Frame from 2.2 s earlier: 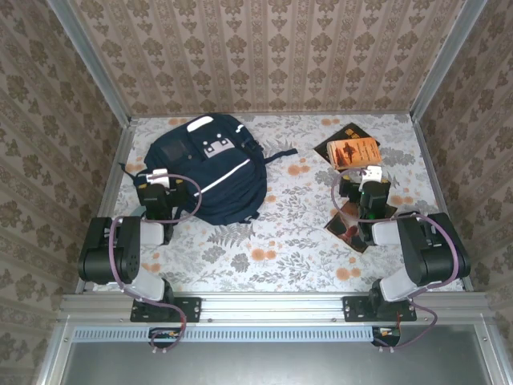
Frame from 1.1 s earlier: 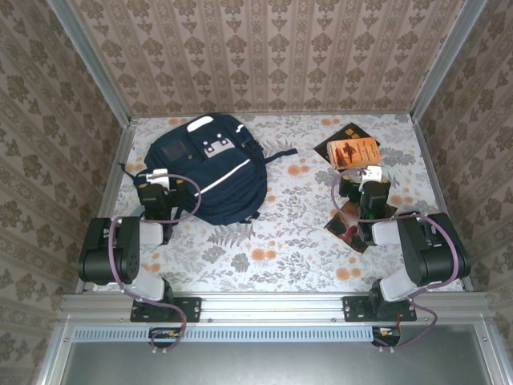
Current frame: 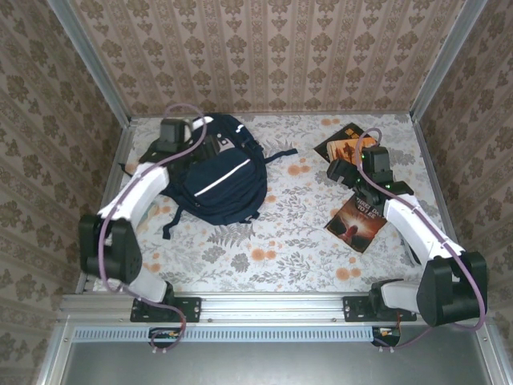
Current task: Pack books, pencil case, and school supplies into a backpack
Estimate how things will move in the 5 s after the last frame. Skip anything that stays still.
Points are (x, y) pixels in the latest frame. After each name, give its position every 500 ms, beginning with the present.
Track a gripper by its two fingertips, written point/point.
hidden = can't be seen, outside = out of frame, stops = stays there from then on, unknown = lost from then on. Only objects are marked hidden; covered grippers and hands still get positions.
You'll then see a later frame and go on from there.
navy blue backpack: (208, 168) (226, 182) (244, 196) (253, 203) (249, 199) (245, 195) (242, 189) stops
left gripper: (218, 148)/(208, 154) (248, 170)/(240, 175) (277, 193)/(271, 196) (286, 204)/(281, 206) (264, 198)/(259, 201) (242, 192)/(237, 195) (251, 187)/(245, 192) (277, 209)/(270, 211) (279, 219)/(274, 219) (277, 218)/(272, 218) (275, 216)/(271, 216)
right gripper: (330, 166)/(342, 183) (327, 170)/(337, 186) (323, 174)/(332, 189) (315, 179)/(323, 191) (300, 184)/(306, 193) (286, 189)/(289, 195) (301, 173)/(308, 184) (317, 180)/(329, 192) (325, 182)/(337, 195) stops

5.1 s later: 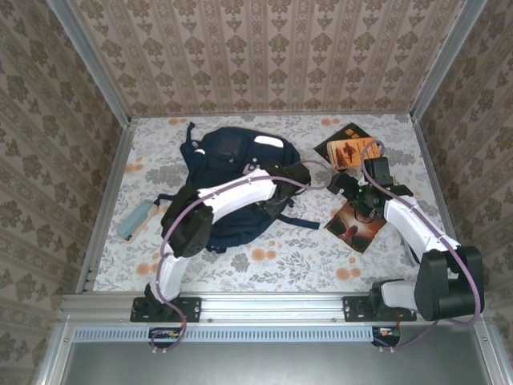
navy blue backpack: (240, 185) (235, 179) (232, 176) (232, 175) (231, 175) stops
left gripper: (275, 216)/(270, 216) (258, 193)/(253, 193) (247, 183)/(243, 183) (241, 179)/(236, 179) (238, 178)/(233, 178) stops
right gripper: (329, 183)/(341, 196) (304, 187)/(308, 199) (288, 184)/(290, 193) (278, 175)/(279, 181) (286, 171)/(286, 177) (276, 179)/(279, 185) (275, 175)/(278, 181) (274, 172)/(277, 177) (275, 175)/(278, 180) (276, 177)/(278, 182) (275, 180)/(278, 185)

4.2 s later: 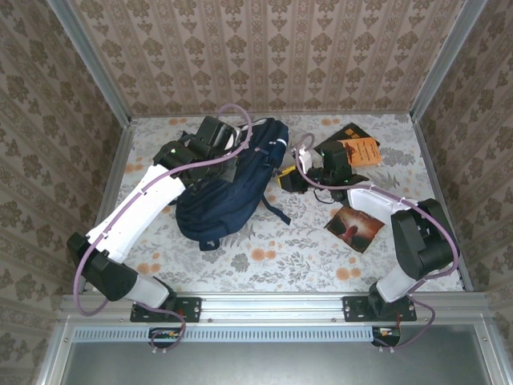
navy blue backpack: (228, 178) (228, 178) (229, 178) (230, 178) (235, 174) (244, 171) (248, 170) (249, 171) (249, 170) (246, 164) (244, 164)
left gripper: (232, 180)/(228, 180) (234, 179)/(229, 179) (235, 179)/(230, 179) (236, 178)/(231, 178) (248, 171)/(244, 173) (259, 167)/(255, 171) (262, 191)/(257, 194) (263, 189)/(258, 192) (263, 185)/(258, 188) (260, 172)/(255, 176) (260, 169)/(255, 172)
right gripper: (276, 176)/(278, 180) (275, 178)/(278, 183) (275, 181)/(278, 186) (275, 184)/(277, 188) (271, 201)/(273, 206) (290, 190)/(291, 194) (294, 188)/(295, 193) (294, 188)/(295, 193) (295, 187)/(296, 192) (288, 196)/(290, 201) (268, 206)/(270, 211)

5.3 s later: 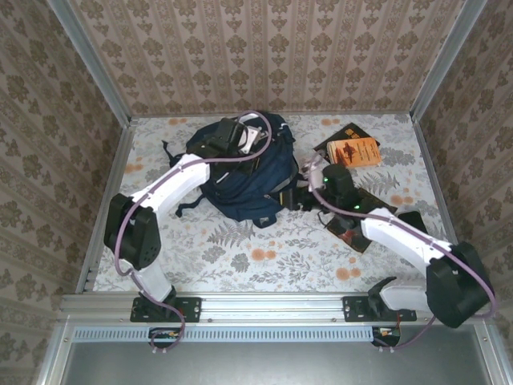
navy blue backpack: (241, 166) (240, 170) (240, 172) (233, 172) (226, 172) stops
left gripper: (256, 171)/(251, 174) (256, 172)/(251, 176) (256, 173)/(252, 176) (253, 187)/(250, 191) (250, 201)/(249, 205) (248, 207)/(247, 212) (246, 208)/(245, 213) (245, 210)/(244, 215) (246, 211)/(244, 216) stops
right gripper: (280, 194)/(281, 202) (284, 167)/(302, 185) (269, 168)/(285, 186) (259, 169)/(274, 186) (249, 171)/(263, 187) (244, 171)/(257, 186) (243, 170)/(256, 186) (243, 172)/(256, 186) (245, 175)/(258, 189) stops

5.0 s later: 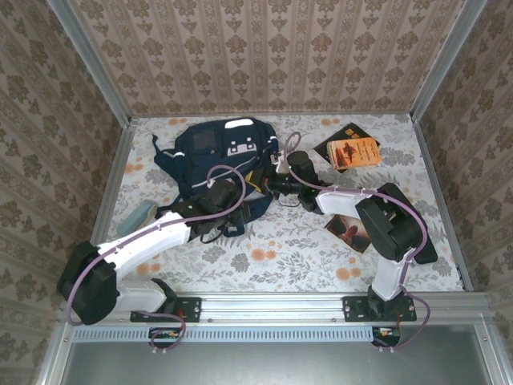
navy blue backpack: (223, 172) (220, 171) (220, 171) (219, 171) (218, 171) (224, 172) (233, 172) (241, 170) (245, 171) (249, 173) (252, 174)
left gripper: (249, 211)/(248, 216) (244, 216)/(242, 221) (236, 225)/(232, 229) (233, 218)/(230, 222) (230, 210)/(228, 215) (226, 207)/(225, 212) (227, 207)/(227, 212) (241, 206)/(241, 211) (234, 201)/(234, 206) (223, 195)/(223, 200) (211, 188)/(211, 193)
right gripper: (246, 178)/(260, 191) (242, 180)/(256, 193) (240, 180)/(253, 193) (241, 184)/(255, 197) (242, 189)/(256, 200) (252, 190)/(265, 200) (262, 188)/(275, 200) (262, 184)/(276, 201) (265, 183)/(279, 200) (268, 183)/(283, 198) (271, 183)/(286, 197)

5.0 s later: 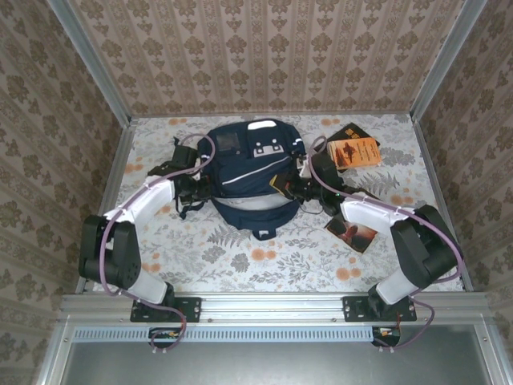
navy blue backpack: (252, 174) (247, 172) (242, 169) (236, 167) stops
Three Days to See book: (361, 220) (361, 220) (361, 220) (361, 220) (335, 222) (315, 225) (315, 225) (307, 226) (303, 225) (305, 223) (306, 221)
left gripper: (211, 188)/(211, 193) (212, 184)/(212, 189) (213, 179)/(213, 185) (214, 175)/(215, 181) (232, 178)/(233, 184) (252, 184)/(253, 190) (290, 198)/(285, 211) (293, 209)/(283, 222) (296, 215)/(283, 228) (300, 215)/(287, 226) (304, 214)/(290, 224)
right gripper: (271, 183)/(286, 197) (289, 186)/(303, 197) (308, 188)/(320, 198) (326, 191)/(337, 199) (296, 202)/(305, 208) (291, 198)/(301, 205) (324, 203)/(332, 213) (320, 215)/(329, 225) (317, 223)/(328, 233) stops

